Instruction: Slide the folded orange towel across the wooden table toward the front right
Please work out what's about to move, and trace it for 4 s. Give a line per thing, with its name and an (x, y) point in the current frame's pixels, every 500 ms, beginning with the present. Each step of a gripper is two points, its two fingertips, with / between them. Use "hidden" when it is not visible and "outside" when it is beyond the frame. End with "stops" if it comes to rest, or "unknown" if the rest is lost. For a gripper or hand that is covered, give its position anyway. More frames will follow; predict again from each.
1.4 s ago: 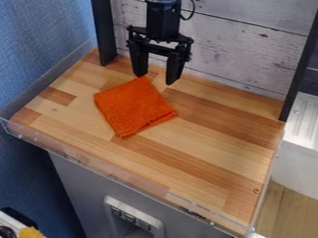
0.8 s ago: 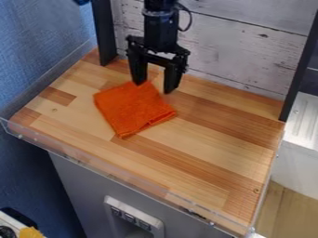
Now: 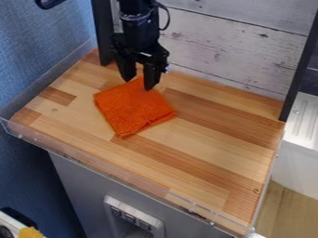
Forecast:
folded orange towel: (134, 106) (134, 106) (134, 106) (143, 115) (153, 124) (166, 138) (175, 148) stops
black robot gripper: (128, 81)/(148, 89) (126, 93)/(138, 98) (125, 106)/(128, 107) (134, 115)/(138, 117) (144, 125)/(148, 127) (156, 138)/(161, 140) (160, 130)/(173, 134) (148, 88)/(179, 96) (144, 60)/(175, 68)

